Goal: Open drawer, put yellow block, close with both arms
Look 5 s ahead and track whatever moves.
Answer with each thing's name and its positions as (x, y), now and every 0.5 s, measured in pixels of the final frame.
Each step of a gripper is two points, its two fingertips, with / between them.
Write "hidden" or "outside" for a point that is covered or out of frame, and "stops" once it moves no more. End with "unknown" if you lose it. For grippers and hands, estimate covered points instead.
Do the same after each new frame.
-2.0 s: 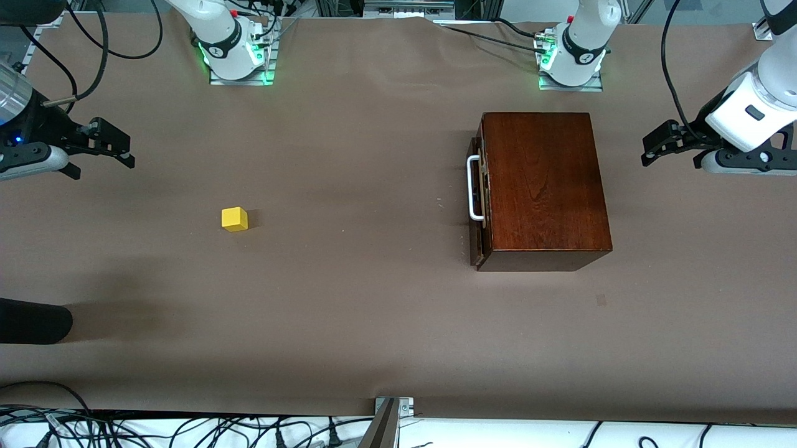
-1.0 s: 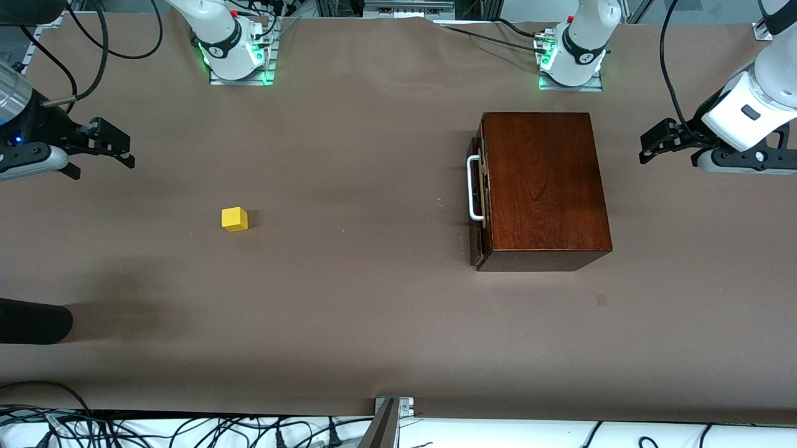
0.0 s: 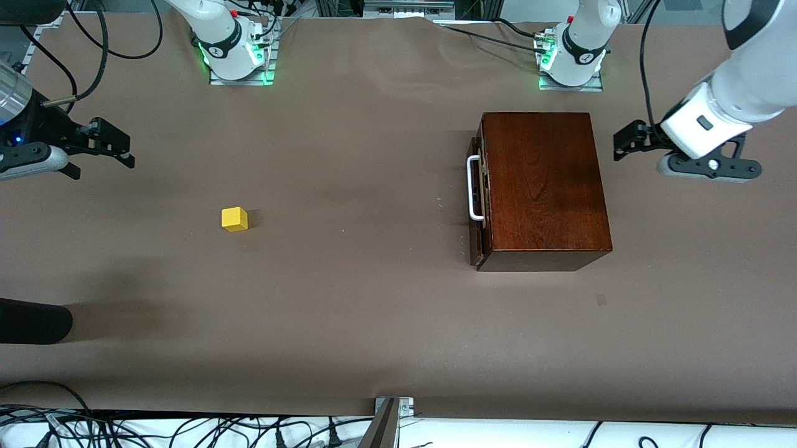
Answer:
robot's left gripper: (620, 151)/(668, 156) (579, 145)/(627, 153) (520, 150)/(566, 155) (458, 157)/(499, 158) (447, 173)/(484, 171) (450, 183)/(485, 181) (449, 191)/(482, 189) (449, 194)/(482, 192) stops
robot's right gripper: (81, 174)/(131, 164) (81, 174)/(131, 165) (80, 174)/(130, 165) (80, 174)/(130, 165) (80, 174)/(130, 165) (80, 174)/(130, 165) (80, 174)/(130, 165) (84, 170)/(133, 159) (124, 185)/(167, 175) (160, 202)/(197, 196) (183, 214)/(218, 209)

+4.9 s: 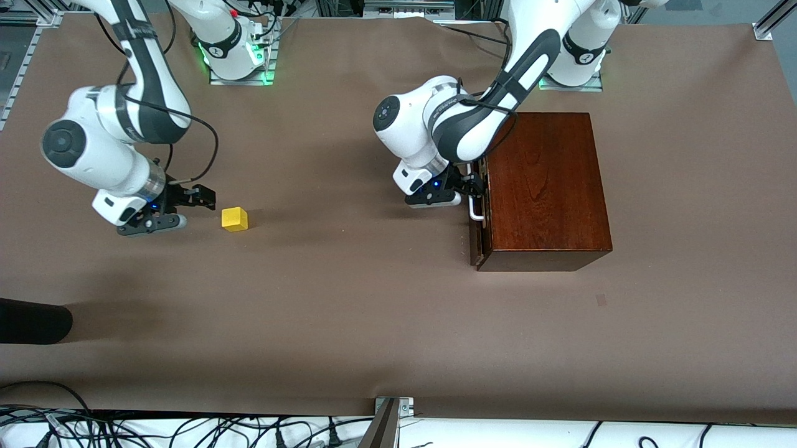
yellow block: (234, 219) (234, 219) (234, 219) (234, 219) (234, 221) (233, 228) (228, 231) (289, 218) (387, 177) (462, 154) (468, 153)
wooden drawer with white handle: (532, 189) (527, 189) (517, 189) (507, 189) (503, 189) stops
robot's left gripper: (449, 198)/(481, 196) (443, 200)/(475, 198) (423, 202)/(456, 200) (414, 205)/(447, 203) (409, 206)/(443, 203) (402, 208)/(437, 205) (416, 194)/(455, 190) (513, 171)/(563, 168) (633, 176)/(683, 183) (656, 162)/(708, 165) (656, 162)/(706, 164)
robot's right gripper: (177, 213)/(212, 207) (200, 215)/(233, 210) (209, 219)/(240, 215) (214, 219)/(245, 216) (224, 221)/(242, 219) (222, 229)/(241, 226) (217, 232)/(238, 228) (276, 221)/(296, 209) (381, 180)/(394, 163) (458, 164)/(464, 147) (467, 163)/(468, 146)

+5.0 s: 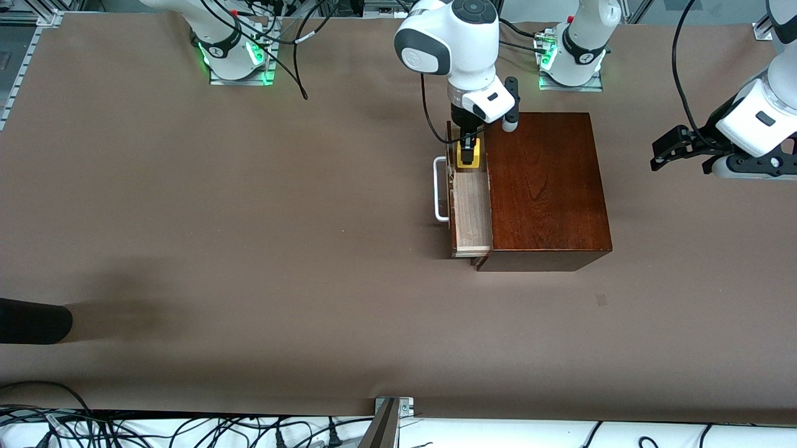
yellow block: (468, 153) (469, 159) (468, 165) (467, 169) stops
robot's left gripper: (656, 162)/(706, 164) (657, 162)/(707, 164) (655, 162)/(706, 164) (654, 161)/(704, 164) (654, 161)/(704, 164) (653, 161)/(703, 164) (645, 159)/(695, 163) (600, 122)/(641, 147) (525, 89)/(548, 127) (469, 127)/(472, 169) (428, 148)/(419, 183)
robot's right gripper: (467, 163)/(468, 146) (472, 165)/(470, 149) (467, 174)/(465, 158) (466, 181)/(463, 162) (459, 190)/(459, 160) (387, 208)/(405, 172) (201, 206)/(248, 169) (119, 155)/(171, 132) (123, 158)/(171, 145) (112, 165)/(162, 153) (123, 174)/(171, 162)

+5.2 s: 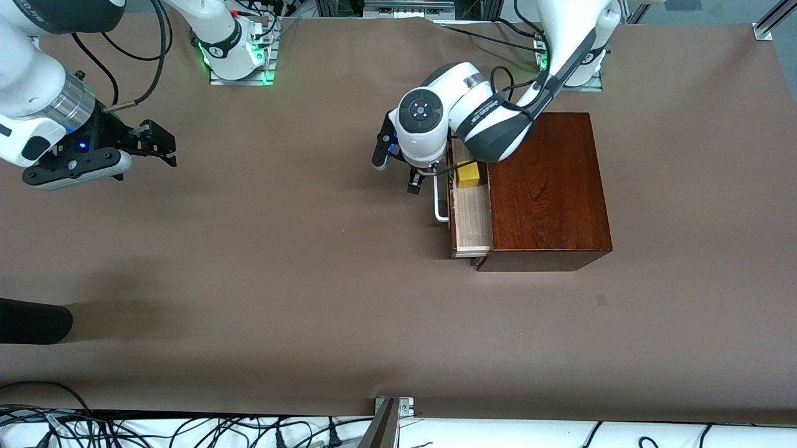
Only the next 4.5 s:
wooden drawer with white handle: (498, 189) (502, 189) (511, 189) (532, 189) stops
robot's left gripper: (428, 153)/(417, 186) (444, 163)/(434, 195) (454, 163)/(445, 197) (475, 170)/(470, 205) (468, 164)/(463, 200) (477, 157)/(480, 198) (581, 178)/(595, 222) (647, 183)/(686, 222) (659, 160)/(714, 172) (678, 160)/(729, 164)
robot's right gripper: (123, 176)/(172, 163) (100, 176)/(149, 166) (91, 176)/(142, 168) (86, 177)/(138, 168) (102, 180)/(153, 170) (111, 182)/(160, 171) stops

